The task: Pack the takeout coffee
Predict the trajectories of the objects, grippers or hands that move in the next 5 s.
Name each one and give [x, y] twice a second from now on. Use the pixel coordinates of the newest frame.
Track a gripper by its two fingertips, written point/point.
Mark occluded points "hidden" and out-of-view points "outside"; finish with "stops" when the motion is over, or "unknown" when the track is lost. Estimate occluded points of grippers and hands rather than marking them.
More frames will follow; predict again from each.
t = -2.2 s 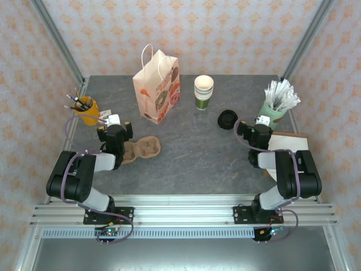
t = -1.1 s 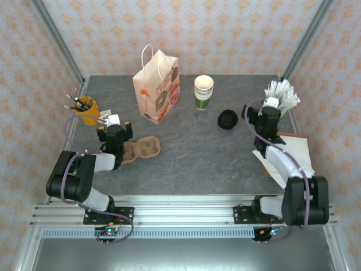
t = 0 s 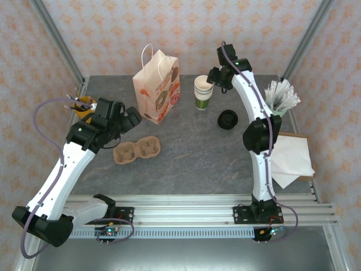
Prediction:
green paper cup: [204, 89] [203, 88] [202, 88] [203, 84] [209, 87] [200, 137] [186, 138] stops
robot's left gripper: [116, 129]/[135, 116] [115, 133]/[134, 120] [115, 138]/[134, 125] [116, 140]/[135, 126] [119, 147]/[136, 133] [131, 149]/[148, 137] [136, 156]/[153, 144] [136, 156]/[153, 144] [137, 157]/[154, 145] [139, 153]/[156, 141] [138, 153]/[156, 142]
robot's right gripper: [211, 81]/[222, 84] [211, 84]/[215, 86] [211, 85]/[211, 85] [212, 82]/[212, 82] [224, 78]/[224, 78] [211, 134]/[211, 134] [197, 134]/[197, 134] [194, 136]/[200, 137] [223, 112]/[235, 117] [217, 118]/[226, 120] [217, 116]/[224, 117]

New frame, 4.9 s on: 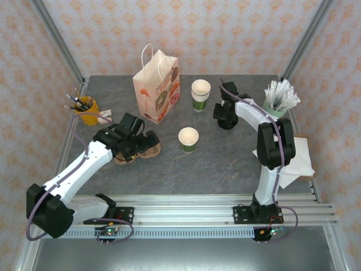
black plastic lid: [227, 119] [227, 119] [227, 118] [227, 117] [226, 116] [222, 112] [213, 103] [203, 94] [197, 88] [191, 87] [189, 87]
robot's left gripper: [137, 154]/[155, 142] [138, 152]/[156, 141] [138, 152]/[156, 141] [138, 152]/[156, 141] [138, 152]/[156, 141] [151, 137]/[167, 129] [174, 115]/[182, 105] [179, 108]/[183, 98] [182, 99]/[184, 91] [179, 102]/[182, 97] [181, 99]/[184, 94]
robot's right gripper: [217, 116]/[224, 117] [220, 116]/[221, 117] [220, 112]/[223, 113] [220, 115]/[223, 115] [222, 115]/[223, 115] [222, 106]/[222, 106] [208, 99]/[208, 99] [204, 87]/[204, 87] [199, 79]/[199, 79] [196, 78]/[196, 78] [192, 79]/[192, 79]

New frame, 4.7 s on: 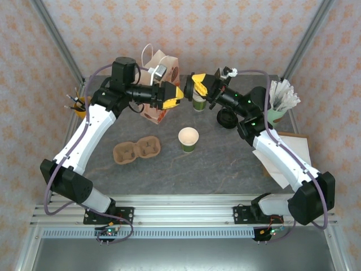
black plastic lid: [189, 88] [188, 86] [189, 86] [189, 86] [190, 85] [190, 84] [190, 84] [190, 84] [190, 83] [188, 83] [190, 98]
robot's left gripper: [180, 101]/[183, 96] [181, 98]/[184, 93] [183, 97]/[185, 92] [183, 94]/[185, 90] [184, 91]/[185, 87] [184, 91]/[185, 87] [184, 92]/[185, 88] [184, 90]/[185, 88] [185, 90]/[185, 88] [185, 89]/[185, 89] [182, 96]/[182, 96]
robot's right gripper: [193, 79]/[193, 79] [192, 78]/[192, 78] [192, 79]/[192, 79] [193, 78]/[193, 78] [194, 78]/[194, 78] [194, 77]/[194, 77] [195, 76]/[195, 76] [193, 76]/[193, 76] [194, 76]/[194, 76] [194, 81]/[194, 81] [198, 87]/[196, 90]

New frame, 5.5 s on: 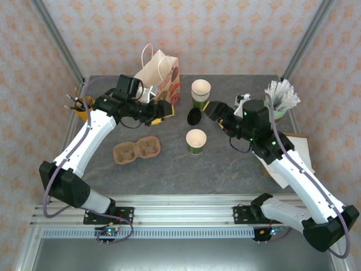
black plastic lid: [194, 116] [191, 123] [192, 123] [194, 129] [211, 135] [214, 126] [206, 118] [195, 115] [188, 115] [180, 117] [181, 120]
robot's left gripper: [164, 119]/[174, 114] [148, 136]/[167, 130] [141, 136]/[160, 129] [139, 138]/[159, 131] [140, 138]/[159, 131] [146, 129]/[164, 123] [158, 107]/[175, 111] [168, 107]/[174, 122] [174, 111]/[174, 123] [178, 118]/[176, 125] [177, 123]/[177, 124]
robot's right gripper: [206, 108]/[218, 119] [199, 121]/[214, 125] [193, 124]/[205, 126] [202, 130]/[204, 131] [220, 137]/[221, 137] [231, 127]/[231, 127] [213, 109]/[213, 109] [205, 100]/[205, 100] [194, 102]/[194, 102] [186, 103]/[186, 103] [185, 105]/[185, 105]

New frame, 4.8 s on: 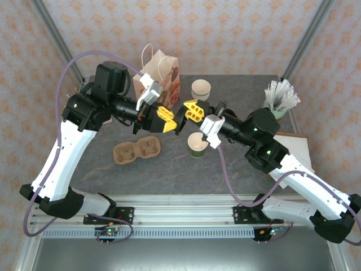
black plastic lid: [180, 120] [175, 120] [177, 124] [188, 131] [199, 137] stops
robot's left gripper: [177, 123]/[176, 124] [175, 119]/[175, 119] [185, 135]/[185, 136] [189, 141]/[189, 141] [197, 143]/[197, 143] [195, 146]/[195, 146] [193, 143]/[193, 143] [196, 143]/[195, 144] stops
robot's right gripper: [185, 105]/[185, 105] [189, 114]/[204, 91] [229, 118]/[253, 118] [209, 123]/[225, 131] [215, 129]/[233, 140] [216, 132]/[233, 143] [213, 134]/[227, 143] [211, 135]/[223, 143] [210, 138]/[221, 145] stops

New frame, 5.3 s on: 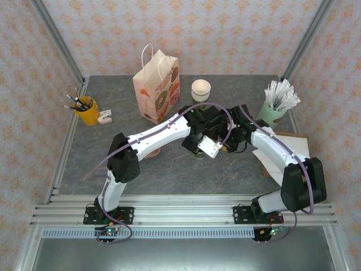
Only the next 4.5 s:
robot's right gripper: [210, 139]/[219, 146] [210, 142]/[215, 146] [210, 142]/[213, 145] [209, 141]/[211, 142] [214, 141]/[217, 144] [210, 147]/[213, 151] [209, 147]/[210, 150] [209, 149]/[211, 150] [214, 133]/[222, 141] [200, 136]/[210, 144]

